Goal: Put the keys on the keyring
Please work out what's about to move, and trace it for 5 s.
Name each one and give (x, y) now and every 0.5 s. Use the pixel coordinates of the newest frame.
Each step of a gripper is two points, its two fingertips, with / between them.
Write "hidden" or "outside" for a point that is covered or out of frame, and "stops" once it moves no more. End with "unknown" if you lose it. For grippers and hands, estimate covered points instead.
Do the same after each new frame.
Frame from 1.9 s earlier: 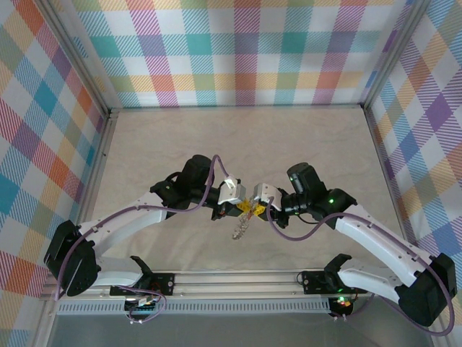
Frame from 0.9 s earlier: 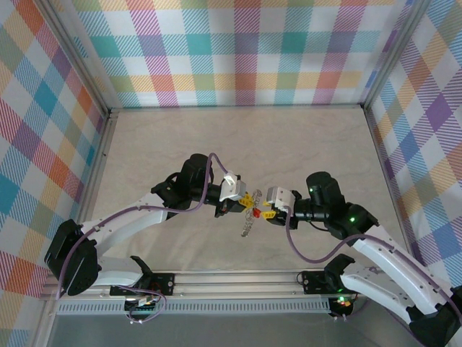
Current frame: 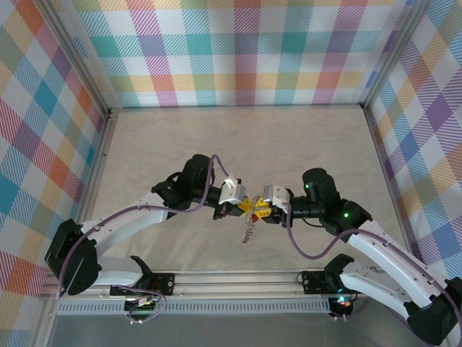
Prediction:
key with red tag: (255, 217) (254, 219) (254, 219) (256, 217) (256, 216) (256, 216) (254, 215) (256, 214) (256, 213) (257, 209) (258, 207)
robot's right gripper: (256, 213)/(256, 206) (255, 214)/(255, 209) (253, 212)/(253, 212) (256, 211)/(256, 211) (255, 209)/(255, 209) (254, 207)/(254, 207) (254, 208)/(254, 204) (256, 213)/(257, 206) (258, 223)/(260, 212) (252, 217)/(257, 206) (255, 207)/(256, 206)

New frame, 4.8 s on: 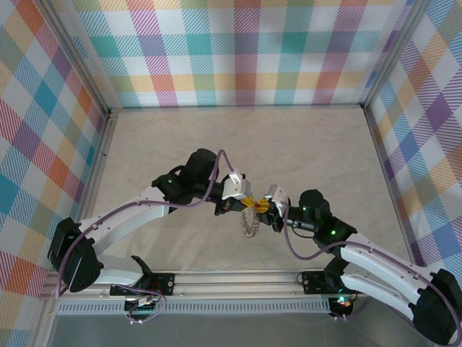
metal disc with keyrings: (250, 215) (251, 215) (253, 215) (261, 214) (269, 211) (271, 205) (262, 203) (251, 204) (241, 203) (232, 202) (230, 201)
robot's left gripper: (253, 204)/(253, 205) (252, 204)/(252, 204) (251, 206)/(251, 206) (252, 193)/(253, 205) (235, 178)/(241, 190) (208, 165)/(230, 177) (182, 169)/(208, 172) (145, 173)/(171, 166) (141, 179)/(167, 170) (146, 182)/(172, 175) (157, 179)/(182, 175)
robot's right gripper: (253, 209)/(255, 205) (258, 206)/(259, 205) (258, 204)/(258, 203) (264, 196)/(264, 195) (278, 193)/(278, 193) (278, 179)/(278, 179) (273, 174)/(272, 174) (229, 179)/(229, 179) (215, 187)/(215, 186) (244, 181)/(244, 181) (267, 189)/(267, 189)

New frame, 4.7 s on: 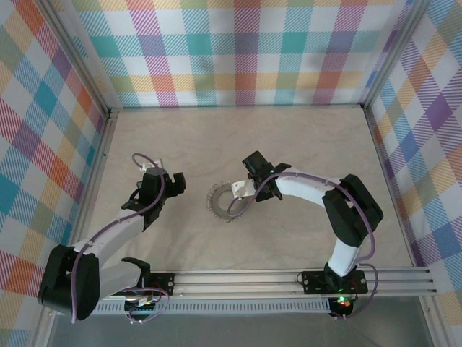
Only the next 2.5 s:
metal disc with keyrings: (228, 202) (232, 201) (236, 200) stops
robot's left gripper: (151, 181)/(176, 176) (161, 175)/(186, 174) (154, 171)/(180, 172) (155, 174)/(180, 176) (153, 170)/(178, 172) (149, 173)/(173, 172)
robot's right gripper: (256, 188)/(256, 187) (273, 193)/(273, 189) (280, 193)/(280, 186) (293, 185)/(316, 169) (302, 184)/(327, 179) (303, 169)/(327, 168)

